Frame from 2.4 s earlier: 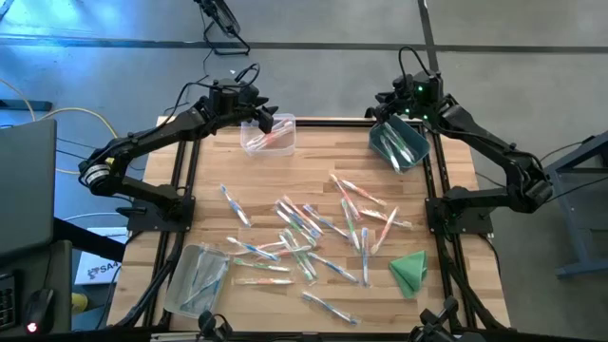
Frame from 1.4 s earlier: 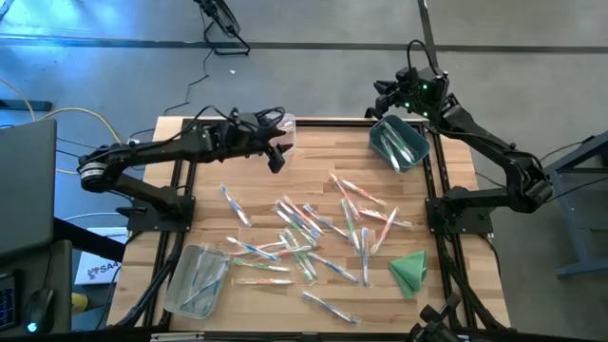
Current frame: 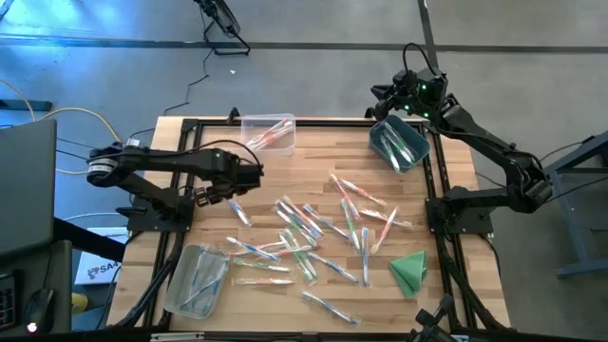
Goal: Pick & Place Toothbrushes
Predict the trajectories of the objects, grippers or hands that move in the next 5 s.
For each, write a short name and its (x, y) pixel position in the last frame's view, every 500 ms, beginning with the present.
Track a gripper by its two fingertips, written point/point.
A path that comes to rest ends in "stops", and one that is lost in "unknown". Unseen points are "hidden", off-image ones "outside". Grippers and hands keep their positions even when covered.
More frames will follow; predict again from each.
blue wrapped toothbrush: (236, 205) (236, 205) (236, 205) (235, 205) (235, 205) (235, 205) (234, 205) (235, 203) (240, 198) (245, 192) (250, 187)
robot's left gripper: (223, 199)/(236, 194) (228, 211)/(241, 206) (226, 209)/(237, 204) (230, 207)/(238, 203) (234, 205)/(236, 204) (234, 206)/(236, 205) (234, 207)/(237, 206) (235, 206)/(236, 206) (240, 200)/(241, 200) (245, 190)/(245, 190) (250, 180)/(250, 180)

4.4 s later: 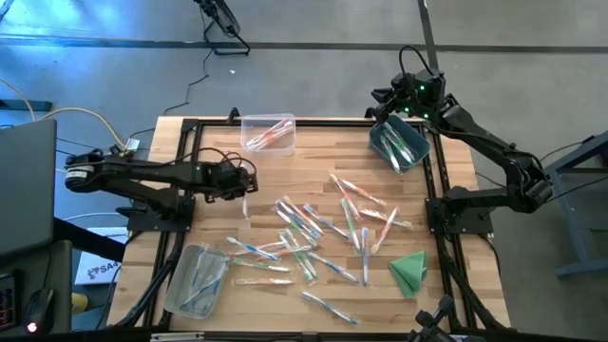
blue wrapped toothbrush: (244, 194) (250, 185) (249, 195) (235, 220) (222, 245) (210, 265) (207, 263) (203, 261) stops
robot's left gripper: (244, 191)/(245, 191) (250, 182)/(251, 182) (249, 194)/(250, 194) (247, 222)/(247, 222) (228, 255)/(229, 255) (208, 267)/(208, 267) (200, 255)/(200, 255) (200, 259)/(201, 259) (201, 263)/(202, 263) (197, 264)/(204, 266) (198, 268)/(206, 270)

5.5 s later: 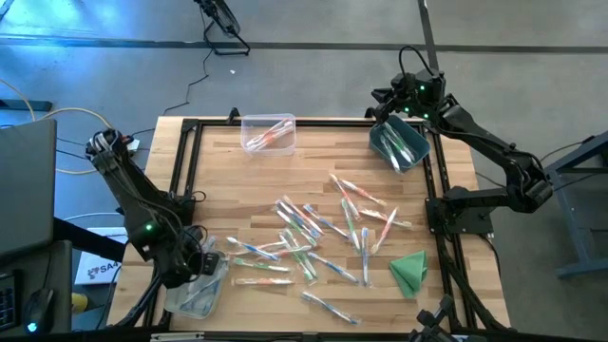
robot's left gripper: (198, 270)/(206, 272) (205, 267)/(213, 268) (222, 250)/(229, 252) (233, 231)/(240, 233) (242, 203)/(249, 205) (254, 178)/(261, 180) (255, 173)/(261, 175) (257, 160)/(264, 162) (255, 156)/(262, 158) (249, 144)/(256, 146) (254, 135)/(261, 138)
robot's right gripper: (371, 93)/(373, 91) (371, 93)/(373, 91) (371, 91)/(373, 89) (371, 91)/(373, 89) (371, 91)/(373, 89) (371, 92)/(373, 90) (371, 92)/(373, 91) (371, 94)/(373, 92) (367, 97)/(369, 95) (356, 110)/(356, 110) (356, 134)/(356, 134)

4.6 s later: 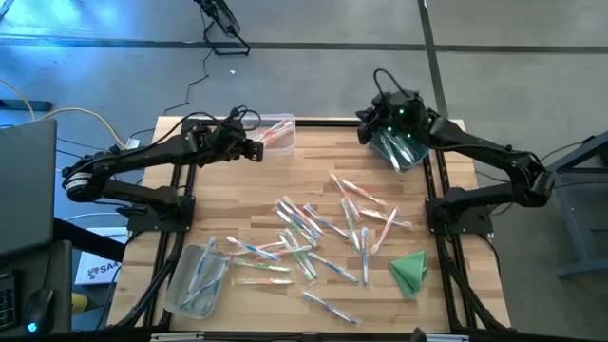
robot's right gripper: (355, 114)/(356, 114) (356, 135)/(356, 135) (358, 140)/(358, 140) (362, 149)/(366, 145) (352, 181)/(354, 177) (352, 192)/(354, 187) (352, 190)/(354, 185) (352, 192)/(354, 187) (352, 192)/(354, 187) (352, 190)/(354, 188) (352, 185)/(353, 185)

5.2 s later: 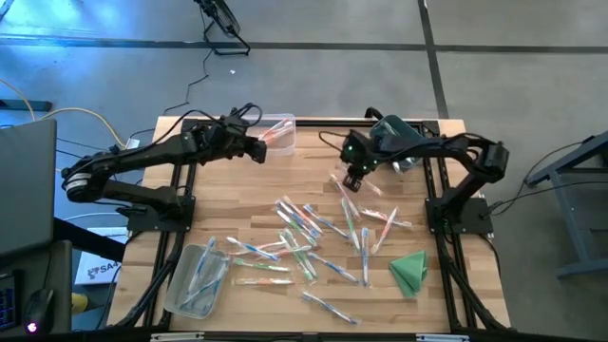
orange wrapped toothbrush: (360, 180) (341, 163) (324, 147) (318, 140) (314, 141) (314, 141) (314, 142) (313, 143) (313, 143) (313, 143) (294, 136)
robot's left gripper: (258, 138)/(264, 141) (254, 130)/(260, 133) (272, 126)/(272, 126) (284, 140)/(284, 140) (299, 136)/(301, 140) (310, 133)/(312, 138) (312, 137)/(314, 142) (313, 137)/(314, 141) (314, 139)/(314, 140) (314, 138)/(314, 139) (307, 135)/(308, 136)
robot's right gripper: (347, 174)/(348, 173) (330, 154)/(330, 154) (317, 141)/(317, 141) (310, 131)/(310, 130) (307, 131)/(307, 131) (307, 131)/(307, 130) (307, 131)/(307, 131) (306, 133)/(306, 133) (305, 135)/(305, 135) (305, 137)/(305, 132) (331, 119)/(328, 109)

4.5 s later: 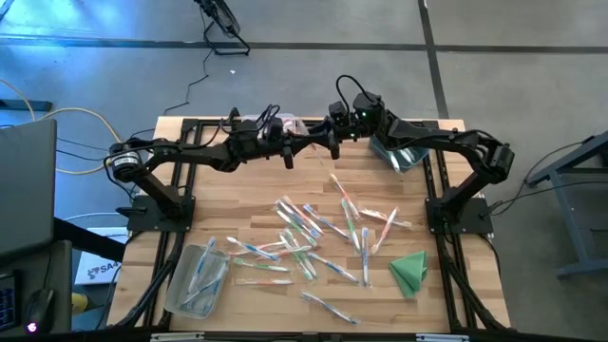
orange wrapped toothbrush: (313, 143) (294, 136) (276, 130) (268, 132) (268, 134) stops
robot's left gripper: (314, 138)/(314, 139) (307, 135)/(308, 136) (282, 125)/(283, 125) (261, 112)/(262, 112) (262, 118)/(262, 119) (263, 122)/(263, 122) (267, 121)/(273, 127) (275, 111)/(281, 115) (289, 118)/(290, 118) (294, 116)/(294, 116) (281, 120)/(281, 120)
robot's right gripper: (305, 137)/(305, 132) (331, 119)/(328, 109) (339, 112)/(341, 105) (343, 115)/(349, 108) (344, 114)/(350, 107) (344, 115)/(350, 108) (344, 115)/(350, 108) (344, 116)/(350, 108) (344, 116)/(350, 108) (344, 117)/(350, 109) (346, 121)/(352, 113)

